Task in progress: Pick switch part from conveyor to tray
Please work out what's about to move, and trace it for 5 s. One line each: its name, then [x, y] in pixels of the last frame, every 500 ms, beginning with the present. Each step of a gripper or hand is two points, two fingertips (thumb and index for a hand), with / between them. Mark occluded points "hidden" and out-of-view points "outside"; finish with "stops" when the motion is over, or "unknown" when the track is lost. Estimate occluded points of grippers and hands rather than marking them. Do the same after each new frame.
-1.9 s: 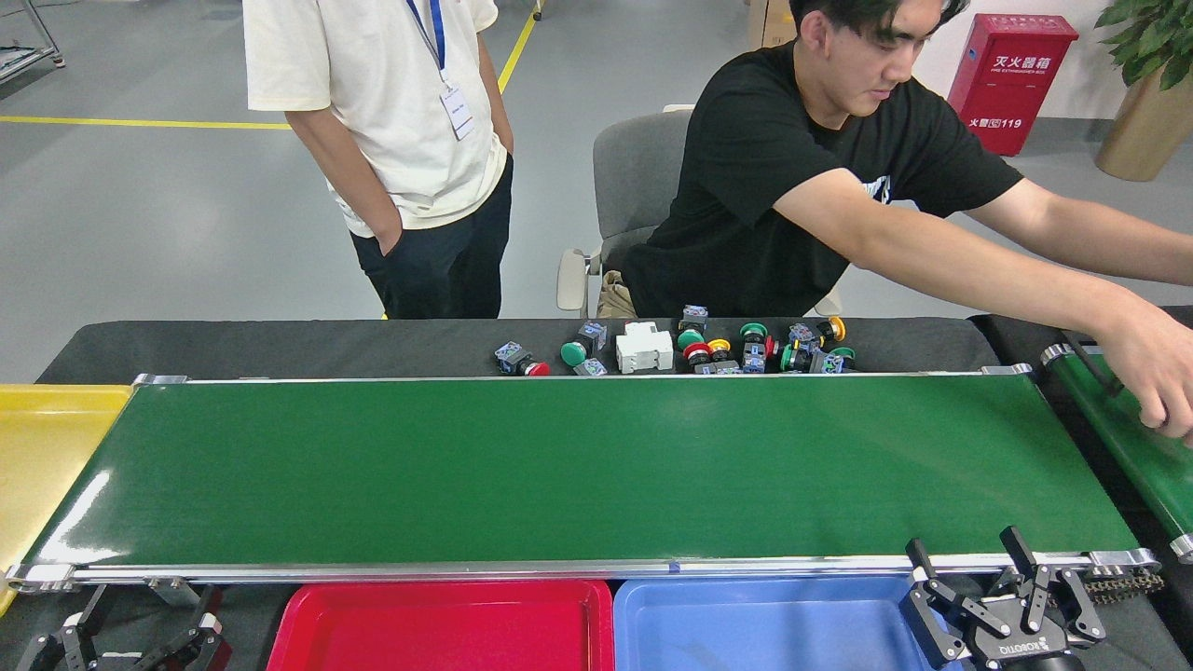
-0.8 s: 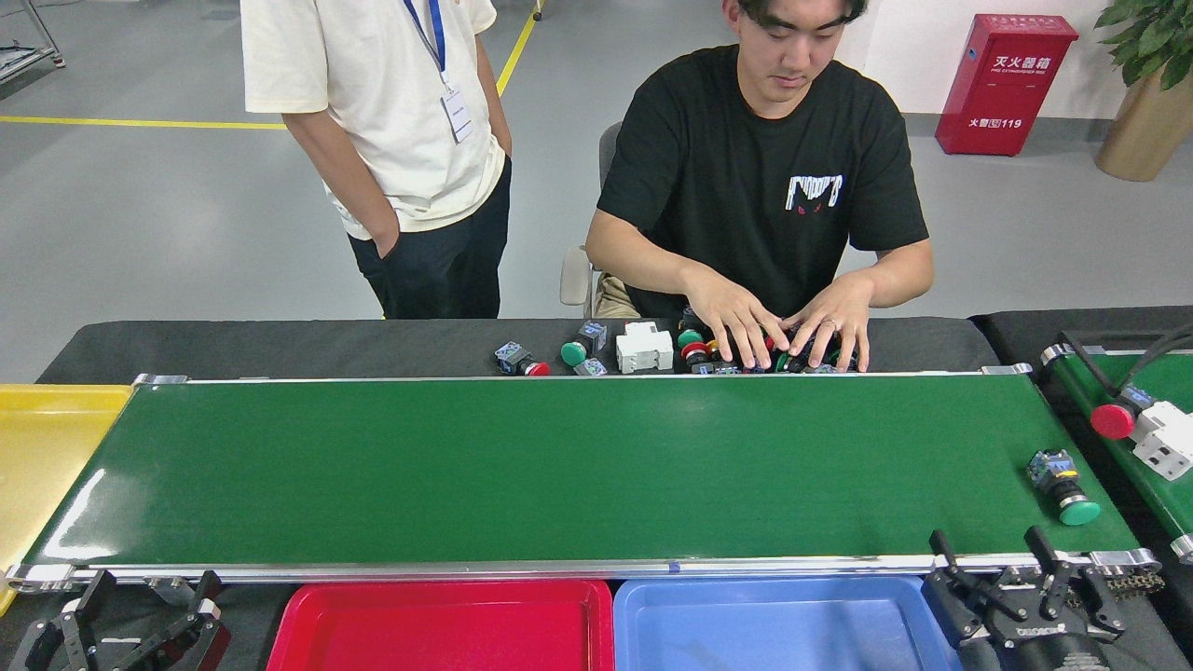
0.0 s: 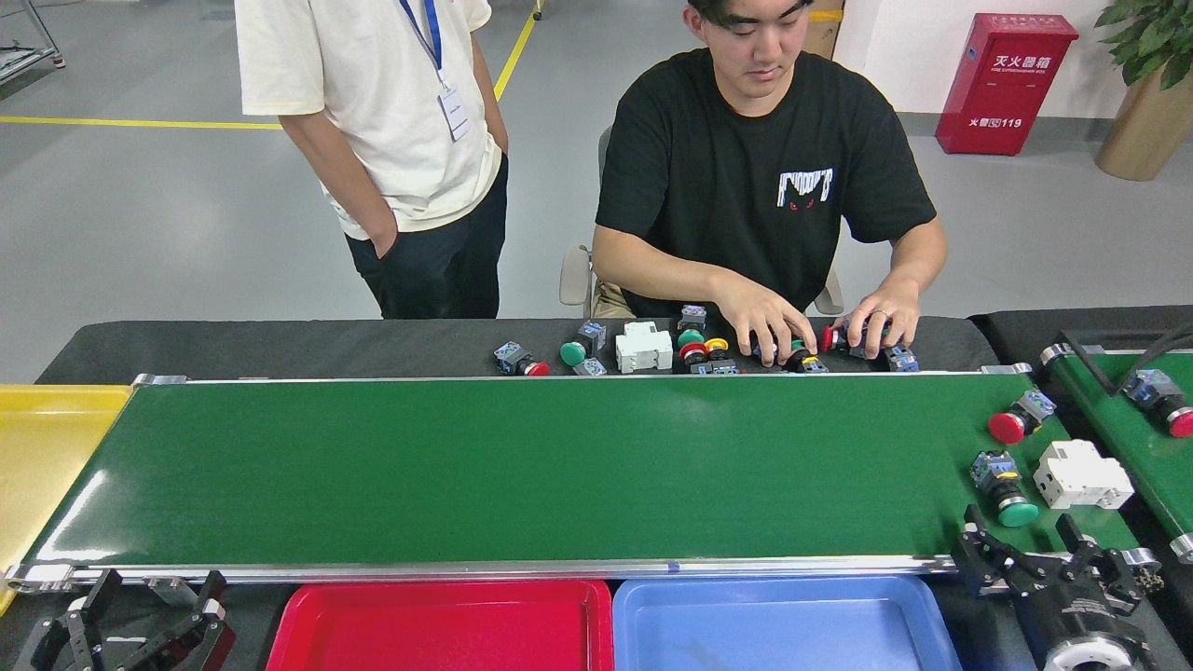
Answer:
green push button switch: [1003, 488] [937, 484] [699, 579] hidden hidden hidden hidden hidden hidden hidden hidden
red push button switch: [1021, 416] [989, 417] [956, 420] [916, 419] [879, 419] [848, 419] [813, 417] [770, 410] [735, 409] [696, 408] [658, 408]
white circuit breaker: [1081, 477] [1047, 480] [1013, 483] [969, 482] [929, 481] [892, 479] [851, 464] [807, 444] [723, 548] hidden hidden
red push button switch: [1159, 401] [1108, 420] [1068, 450] [1026, 463] [987, 461] [954, 463] [922, 462] [885, 459] [850, 460] [810, 460] [769, 460]
green mushroom button switch: hidden hidden [1178, 404] [1152, 404] [1089, 425] [1037, 443] [1003, 443] [963, 442] [928, 442] [888, 443] [847, 442]
green push button switch: [898, 358] [917, 358] hidden [1174, 432] [1139, 460] [1074, 503] [1021, 518] [978, 516] [942, 518] [900, 518] [856, 517]
yellow push button switch: [802, 356] [900, 299] [1081, 243] hidden [1186, 367] [1173, 381] [1128, 406] [1079, 447] [1058, 449] [1021, 450] [977, 449]
red push button switch: [848, 339] [887, 316] hidden hidden hidden [1187, 444] [1148, 450] [1073, 477] [1041, 477] [1002, 477] [961, 476]
green push button switch: [783, 352] [873, 288] hidden hidden hidden hidden hidden [1138, 412] [1079, 427] [1031, 432] [992, 432]
green push button switch: [692, 328] [694, 328] [697, 328] [694, 328] [691, 328] hidden hidden [767, 350] [815, 315] hidden [1178, 447]
yellow push button switch: [721, 356] [723, 356] [726, 356] [723, 356] [721, 356] [726, 356] [743, 353] [755, 343] [794, 304] hidden [1189, 410]
red push button switch: [699, 360] [699, 360] [702, 360] [699, 360] [696, 360] [723, 364] [792, 358] [881, 326] [1005, 284] hidden hidden
hand of seated person on the left: [787, 335]/[815, 350] [873, 264]/[902, 275] [1065, 311]/[1085, 333] [947, 300]/[968, 322] [728, 264]/[735, 281] [718, 313]/[700, 330] [748, 343]/[745, 361] [746, 331]/[779, 345] [788, 292]/[820, 315] outside [1156, 242]/[1191, 252]
hand of seated person on the right: [839, 324]/[854, 347] [889, 316]/[897, 340] [1062, 261]/[1076, 258] outside [913, 281]/[954, 311] [837, 323]/[860, 344] [801, 349]/[819, 364] [872, 313]/[898, 335] [1008, 267]/[1023, 299] outside outside
robot's left gripper: [121, 577]/[218, 579] [117, 574]/[214, 576] [115, 573]/[213, 575] [113, 573]/[211, 574] [111, 577]/[209, 578] [113, 576]/[210, 577] [117, 571]/[215, 573] [118, 570]/[215, 572] [114, 571]/[212, 572] [113, 576]/[210, 577] [271, 493]/[352, 520]
robot's right gripper: [1063, 520]/[977, 510] [944, 492]/[942, 492] [698, 530]/[654, 595] [688, 533]/[640, 590] [983, 559]/[896, 546] [959, 504]/[876, 493] [902, 479]/[831, 471] [822, 461]/[821, 461] [706, 519]/[704, 520] [822, 593]/[765, 646] [926, 533]/[840, 532]

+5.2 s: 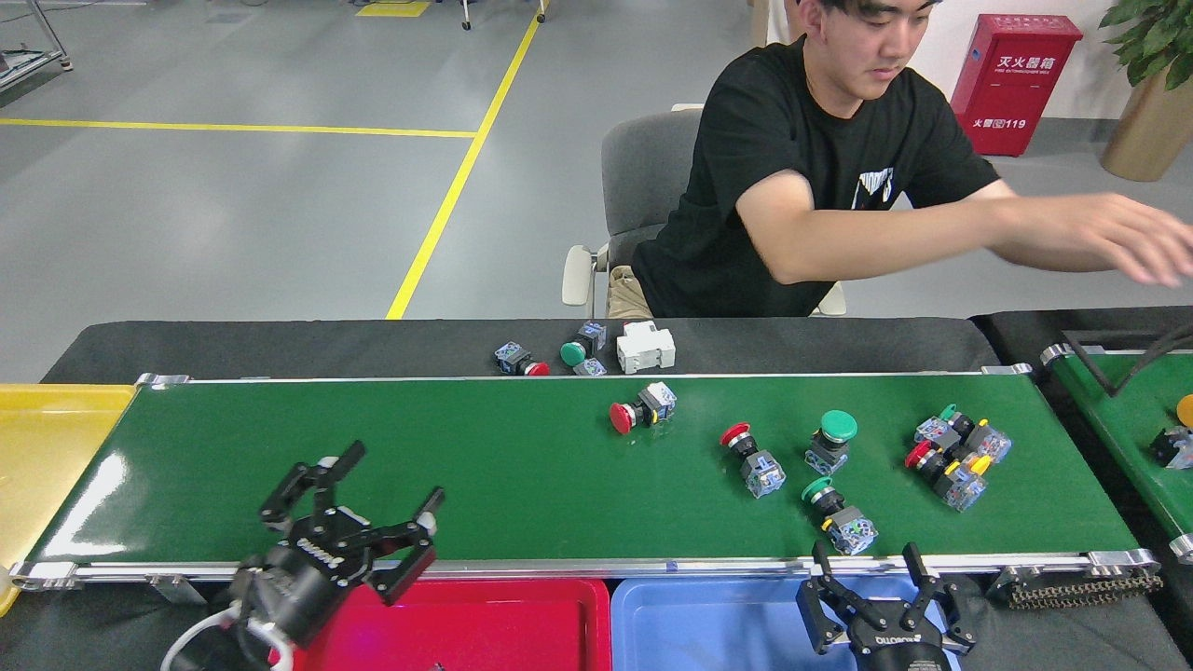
red push button switch: [643, 408] [604, 407] [564, 408] [536, 408] [502, 421] [463, 489] [419, 647] [391, 647] [385, 649] stops
red push button switch: [753, 460] [711, 459] [669, 457] [632, 458] [589, 459] [569, 460] [544, 460] [510, 458] [466, 460] [412, 464] [379, 463]
green mushroom button switch: [831, 442] [789, 440] [745, 438] [708, 440] [666, 439] [646, 442] [620, 443] [586, 442] [543, 443] [491, 447] [456, 445]
green push button switch: [839, 516] [766, 524] [670, 536] hidden hidden hidden hidden hidden hidden hidden hidden
yellow push button switch: [960, 447] [914, 446] [868, 444] [833, 444] [789, 441] [774, 447] [758, 446] [648, 514] [531, 611] [521, 630] [523, 629]
red push button switch: [945, 475] [902, 473] [859, 470] [822, 471] [779, 469] [759, 472] [730, 456] [621, 530] [491, 639] [450, 654] [453, 652]
green push button switch: [977, 432] [934, 430] [891, 427] [855, 429] [814, 426] [797, 431] [773, 415] [736, 406] [694, 406] [645, 406] [614, 406]
green push button switch: [1178, 447] [1084, 453] [967, 466] [930, 468] [888, 464] [872, 473] [853, 471] [816, 469] [772, 467] [720, 464] [686, 464]
yellow push button switch: [1189, 410] [1123, 415] [1043, 425] [1006, 423] [964, 419] [954, 430] [934, 439] [902, 439] [860, 436] [808, 432] [776, 432]
red push button switch: hidden hidden [1044, 473] [1011, 475] [969, 472] [954, 482] [931, 491] [896, 492] [851, 490] [796, 485] [762, 486]
red push button switch: hidden hidden [1143, 391] [1100, 402] [1042, 426] [1038, 479] [1018, 491] [984, 494] [939, 491] [884, 483] [849, 484]
red mushroom button switch: [591, 369] [585, 366] [575, 360] [693, 355] [746, 337] hidden hidden hidden [1043, 436] [987, 427] [955, 430]
green push button switch: [583, 343] [583, 344] [583, 347] [723, 347] [768, 334] hidden [1176, 433] [1147, 442] [1112, 450] [1050, 469] [1012, 476]
white circuit breaker: [645, 349] [644, 350] [643, 352] [766, 340] [807, 334] hidden hidden hidden [1167, 420] [1109, 427] [1056, 435]
red push button switch: [522, 362] [531, 360] [548, 358] hidden hidden [807, 318] [833, 324] hidden hidden [1166, 397] [1130, 412]
hand of seated person on the left: [1156, 242]/[1191, 252] [762, 275]/[771, 279] [584, 330]/[569, 361] [684, 344]/[701, 367] [801, 326]/[824, 344] [1166, 329]/[1191, 349] [1102, 295]/[1124, 314] [817, 261]/[837, 277] [701, 289]/[716, 309] [688, 300]/[701, 317] outside
hand of seated person on the right: outside [861, 288]/[887, 302] [590, 334]/[582, 360] [703, 332]/[707, 360] [744, 311]/[753, 332] outside outside outside outside [871, 190]/[891, 181] outside
robot's left gripper: [369, 449]/[441, 492] [500, 407]/[559, 449] [520, 413]/[578, 450] [516, 402]/[570, 428] [519, 414]/[521, 414] [456, 511]/[472, 530] [401, 571]/[457, 637] [185, 539]/[277, 544] [205, 533]/[294, 541] [313, 486]/[389, 502] [345, 468]/[415, 479]
robot's right gripper: [908, 547]/[824, 545] [804, 502]/[792, 503] [682, 524]/[647, 548] [626, 553]/[565, 616] [892, 514]/[810, 514] [828, 484]/[751, 492] [774, 436]/[726, 440] [669, 455]/[668, 455] [559, 546]/[499, 617] [842, 534]/[760, 534] [781, 474]/[750, 472]

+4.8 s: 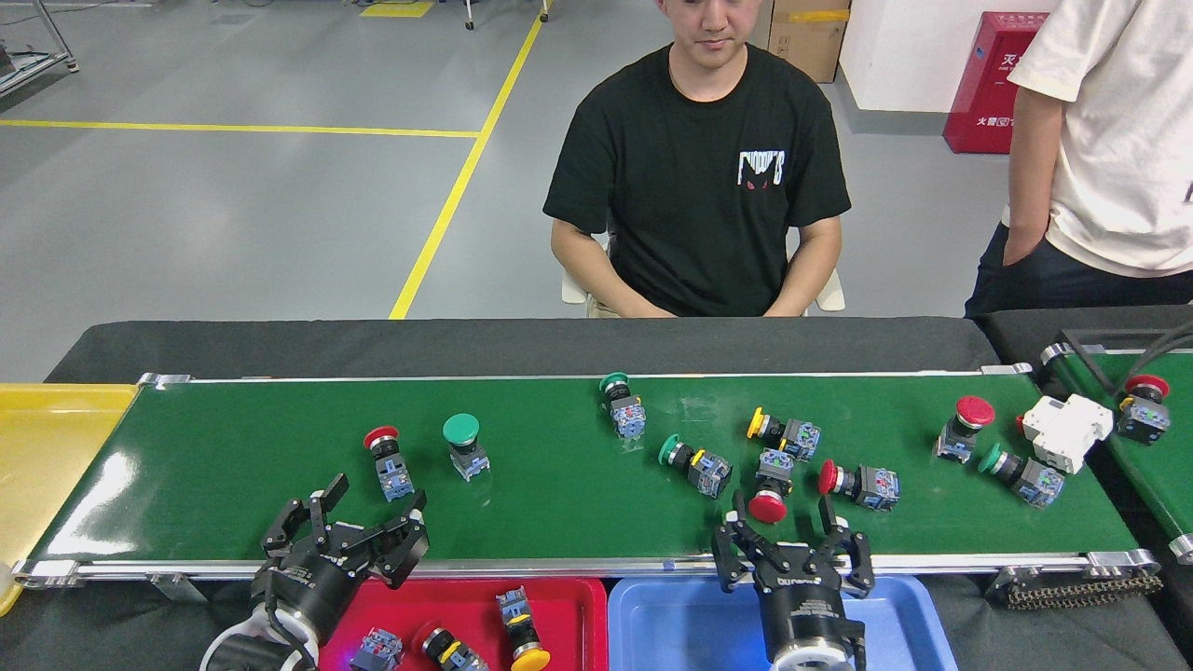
red push button switch: [388, 464] [360, 464] [352, 502] [417, 628] [461, 641] [477, 654] [488, 669] [485, 669] hidden hidden hidden
green mushroom button switch: [466, 445] [432, 445] [394, 445] [364, 445] [316, 448] [289, 445] [255, 443] [241, 440] [297, 471] [417, 641] [401, 631]
yellow push button switch: [522, 630] [524, 628] [521, 629] [507, 635] stops
green push button switch: [623, 406] [593, 404] [558, 404] [529, 405] [486, 407] [461, 404] [427, 405] [390, 406] [355, 407] [316, 410] [296, 404]
green push button switch: [695, 464] [663, 464] [624, 465] [592, 466] [545, 467] [518, 466] [480, 465] [442, 466] [403, 467] [360, 469] [336, 463]
yellow push button switch: [785, 432] [753, 433] [716, 435] [686, 436] [641, 436] [615, 436] [577, 434] [539, 434] [503, 435] [463, 438] [438, 433]
red push button switch: [772, 486] [714, 498] [594, 559] [529, 652] hidden hidden [539, 665] [533, 660] [528, 645] [530, 654] [533, 656]
red push button switch: [859, 483] [826, 485] [787, 485] [754, 488] [707, 486] [676, 486] [634, 485] [606, 485] hidden hidden hidden
red mushroom button switch: [964, 429] [932, 431] [895, 431] [864, 433] [818, 431] [790, 432] [749, 430] [710, 429] [672, 429] [632, 432] [605, 431]
green push button switch: [1021, 475] [990, 477] [951, 478] [919, 481] [872, 478] [843, 481] [801, 478] [761, 476] [724, 478] [682, 481] [655, 479]
white circuit breaker: [1066, 431] [1032, 440] [999, 443] [972, 444] [926, 441] [900, 443] [859, 441] [821, 440] [785, 440] [746, 442] [722, 445]
red push button switch: [1143, 408] [1106, 431] [1076, 473] [1046, 478] [999, 474] [972, 477] [930, 474] [889, 472] [851, 474] [811, 475] [784, 477]
robot's left gripper: [351, 481]/[423, 497] [354, 469]/[385, 472] [361, 490]/[363, 490] [398, 614]/outside [234, 562]/[316, 578] [211, 505]/[295, 507] [241, 453]/[317, 446] [265, 446]/[270, 445] [329, 494]/[347, 499] [373, 595]/[435, 649] [193, 580]/[281, 587]
robot's right gripper: [820, 496]/[741, 492] [744, 479]/[742, 479] [609, 541]/[541, 600] [719, 525]/[642, 556] [857, 515]/[773, 517] [747, 470]/[678, 499] [630, 477]/[628, 478] [576, 515]/[516, 582] [677, 503]/[609, 550] [903, 544]/[816, 539] [829, 486]/[755, 483]

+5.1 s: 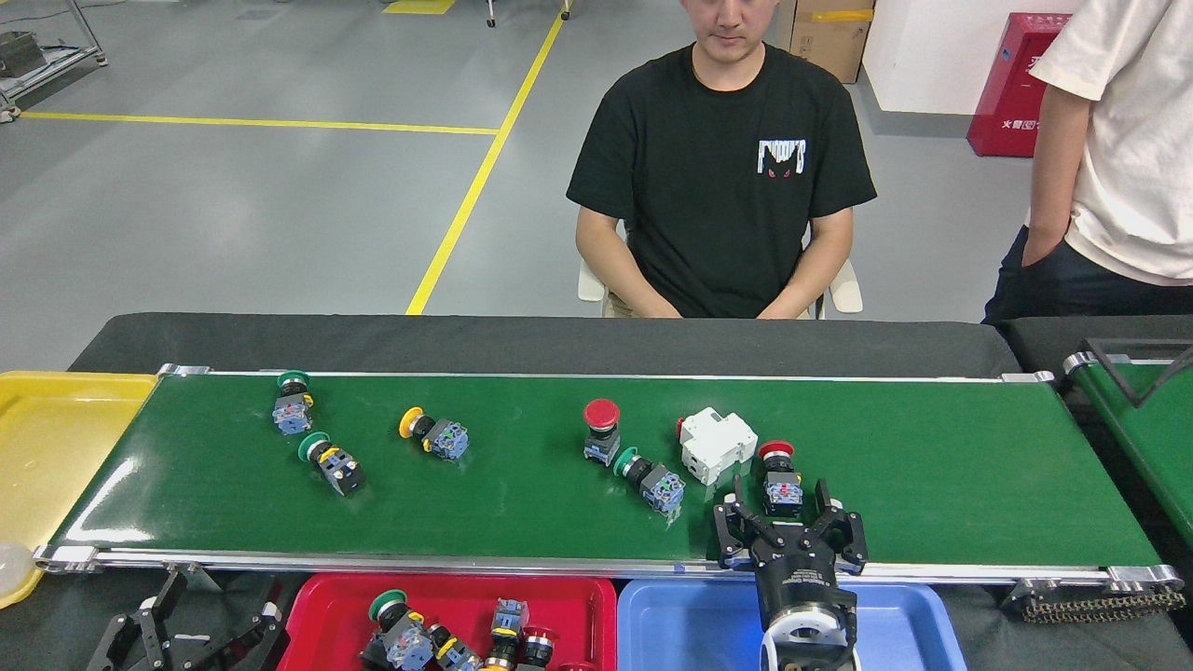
green mushroom button switch: [399, 630] [392, 632] [368, 646] [356, 654] [367, 656] [364, 653] [364, 652] [361, 653] [359, 654] [358, 654] hidden
red push button switch: [451, 650] [446, 652] [435, 654] [425, 654] [429, 654] stops
green push button switch: [293, 403] [250, 408] [219, 406] [176, 412] [149, 408] [113, 410] [83, 432] [64, 446] stops
green push button switch: [332, 462] [288, 468] [253, 466] [250, 462] [353, 576] [433, 621] stops
yellow push button switch: [434, 432] [392, 436] [357, 436] [315, 438] [310, 448] [275, 451] [239, 451] [201, 453] [160, 457] [120, 458] [94, 457]
red mushroom button switch: [600, 431] [558, 432] [519, 431] [476, 432] [446, 432] [408, 434] [370, 434] [330, 435] [289, 437] [251, 443] [221, 442]
green push button switch: [651, 479] [605, 481] [566, 479] [522, 481] [490, 483] [451, 481] [413, 482] [372, 484] [330, 484] [304, 483] [357, 603]
white circuit breaker: [718, 445] [672, 442] [637, 442] [593, 444] [563, 445] [527, 445] [489, 445] [450, 447] [411, 448] [370, 449] [359, 454]
red push button switch: [779, 477] [698, 479] [481, 611] [466, 624] stops
robot's left gripper: [190, 576]/[278, 582] [234, 490]/[312, 491] [232, 466]/[304, 463] [259, 466]/[264, 466] [329, 580]/[393, 628] [282, 587]/[358, 625] [182, 569]/[274, 580] [308, 506]/[383, 523] [303, 483]/[376, 494] [316, 473]/[323, 474] [353, 588]/[403, 623]
robot's right gripper: [797, 475]/[762, 473] [687, 478]/[685, 478] [519, 543]/[447, 610] [938, 514]/[850, 513] [1048, 545]/[955, 537] [1050, 549]/[957, 543] [1030, 522]/[940, 522] [1016, 529]/[927, 528] [1017, 538]/[929, 537] [1018, 538]/[929, 537] [1029, 537]/[939, 535]

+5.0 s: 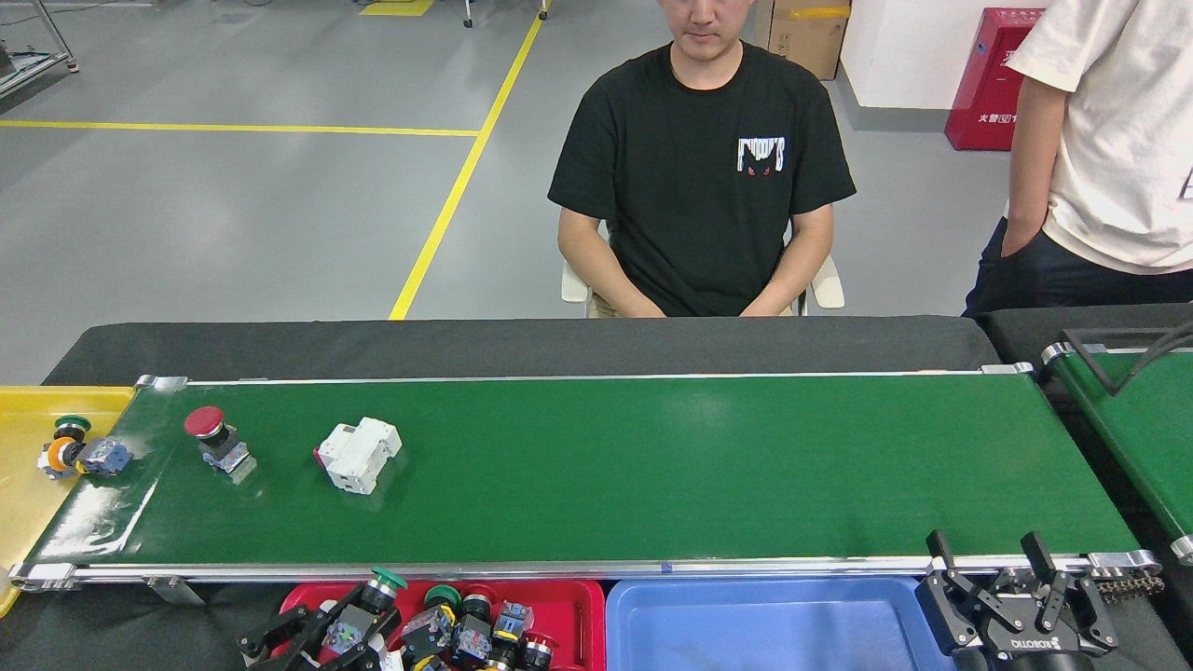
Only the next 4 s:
yellow push button switch: [91, 457] [57, 472] [45, 487] [36, 496] [29, 501] stops
red mushroom button switch: [218, 442] [184, 440] [144, 441] [101, 443] [41, 469] [10, 521] [7, 544] stops
green push button switch: [362, 613] [384, 647] [381, 647] stops
white circuit breaker: [358, 455] [325, 455] [286, 456] [244, 458] [218, 449] [247, 432] [451, 473] [684, 579] [721, 645]
robot's left gripper: [344, 595]/[407, 642] [237, 580]/[315, 605] [144, 543]/[230, 544] [187, 497]/[260, 498] [199, 458]/[252, 451] [230, 446]/[240, 445] [497, 492]/[509, 499] [650, 580]/[715, 653] [386, 495]/[470, 516]
robot's right gripper: [1032, 537]/[942, 535] [1038, 535]/[947, 532] [1032, 537]/[942, 535] [1032, 538]/[942, 536] [1032, 538]/[942, 536] [1035, 536]/[945, 535] [1059, 535]/[966, 532] [1076, 533]/[982, 528] [1077, 533]/[982, 529]

